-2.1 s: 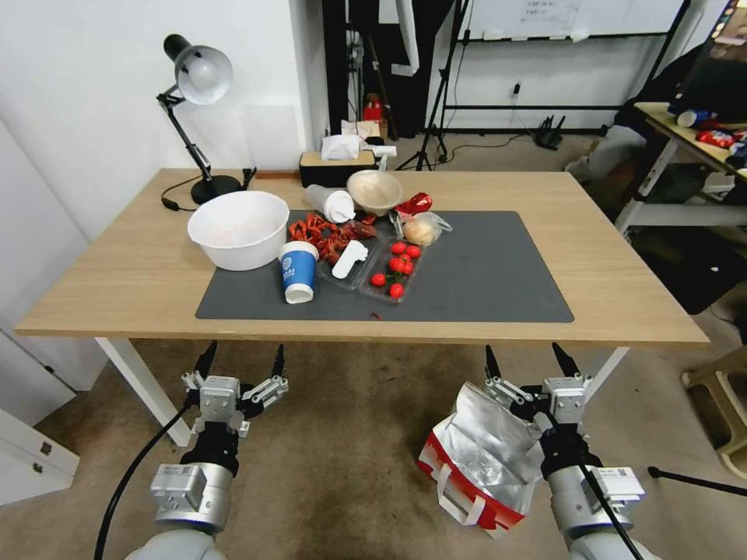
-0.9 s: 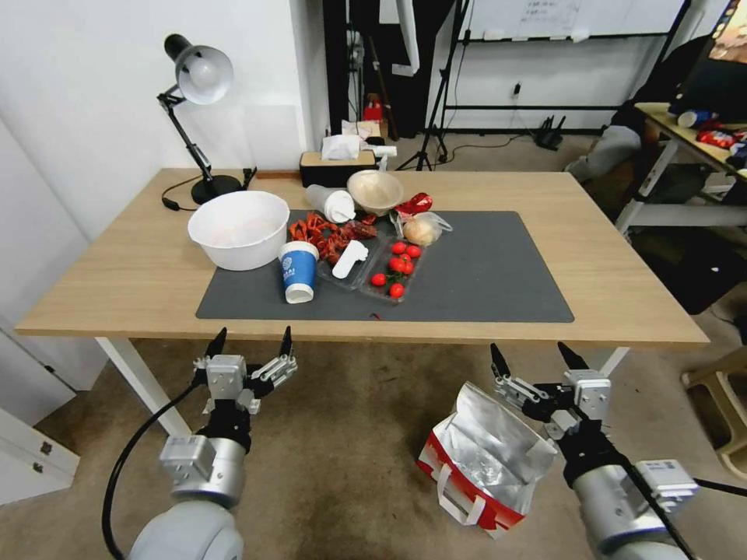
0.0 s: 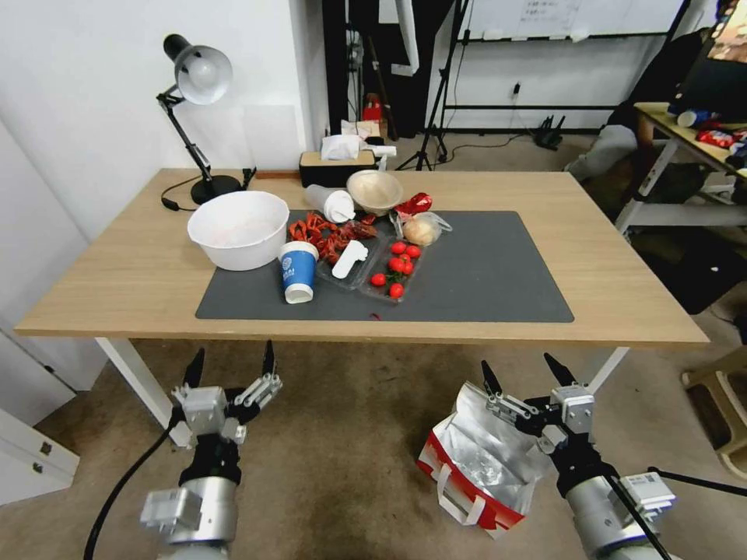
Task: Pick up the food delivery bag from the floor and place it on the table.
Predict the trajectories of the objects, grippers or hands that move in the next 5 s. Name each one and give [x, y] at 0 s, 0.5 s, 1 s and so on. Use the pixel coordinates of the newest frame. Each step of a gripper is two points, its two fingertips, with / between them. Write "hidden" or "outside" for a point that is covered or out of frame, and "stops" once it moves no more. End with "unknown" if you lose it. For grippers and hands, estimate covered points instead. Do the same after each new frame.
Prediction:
red and white delivery bag: [484, 460] [484, 460] [485, 459] [486, 457] [488, 455] [489, 452] [491, 449] [493, 446] [495, 443] [498, 441] [500, 438]
robot's left gripper: [206, 350]/[270, 342] [206, 362]/[271, 353] [210, 363]/[273, 355] [216, 362]/[278, 355] stops
robot's right gripper: [545, 356]/[485, 363] [545, 367]/[485, 376] [544, 370]/[484, 378] [540, 371]/[481, 379] [538, 370]/[480, 377] stops

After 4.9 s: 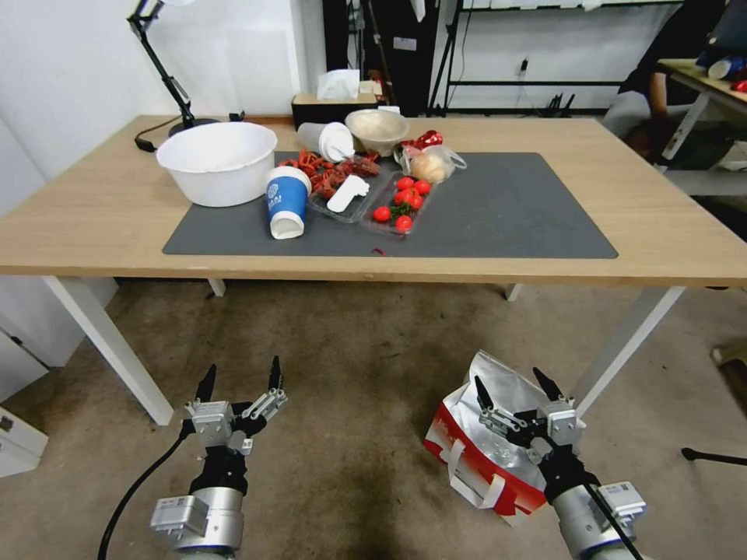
red and white delivery bag: [500, 439] [502, 435] [504, 432] [508, 428] [511, 425] [515, 421] [518, 418] [522, 414] [525, 409] stops

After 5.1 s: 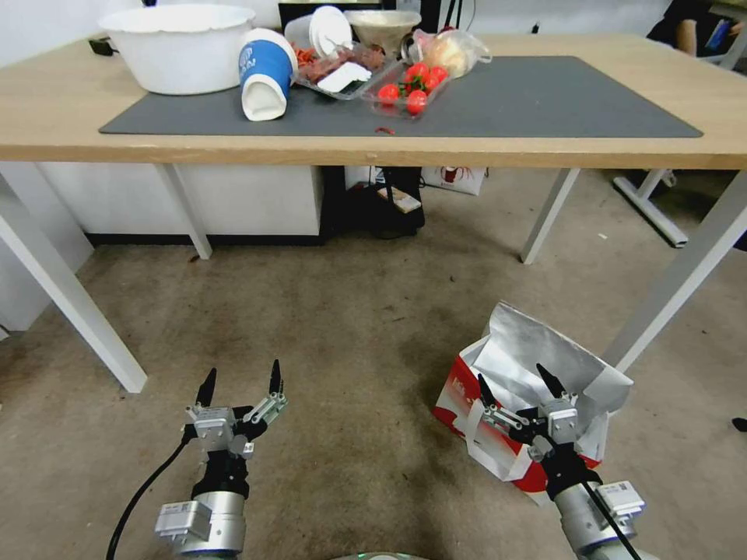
red and white delivery bag: [529, 405] [529, 405] [529, 405] [529, 405] [529, 405] [529, 406] [529, 407] [524, 408] [512, 411] [501, 437] [493, 463]
robot's left gripper: [218, 369]/[278, 361] [223, 363]/[284, 358] [222, 363]/[283, 357] [216, 364]/[277, 357] [214, 366]/[276, 358] [213, 365]/[274, 357] [212, 365]/[274, 357] [209, 362]/[271, 354] [210, 354]/[272, 347] [205, 349]/[269, 342] [209, 347]/[273, 341]
robot's right gripper: [538, 366]/[481, 376] [568, 319]/[513, 335] [578, 304]/[543, 332] [555, 318]/[527, 347] [550, 334]/[523, 361] [540, 345]/[523, 362] [531, 350]/[527, 353] [524, 349]/[524, 349] [510, 344]/[510, 344] [471, 367]/[470, 367] [462, 381]/[462, 381]

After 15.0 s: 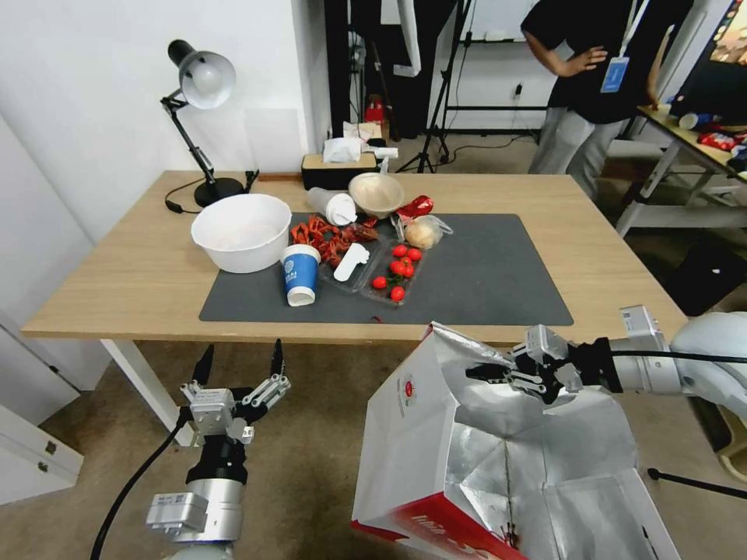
red and white delivery bag: [504, 464] [507, 456] [495, 418] [503, 337] [510, 256] [518, 175] [540, 194] [557, 211] [550, 215] [543, 222] [540, 223]
robot's right gripper: [470, 375]/[470, 376] [472, 369]/[472, 369] [468, 325]/[468, 325] [496, 210]/[496, 210] [558, 143]/[557, 143] [580, 150]/[579, 150] [607, 177]/[606, 177] [615, 193]/[614, 193] [604, 189]/[603, 189] [619, 177]/[585, 169] [664, 154]/[601, 144]

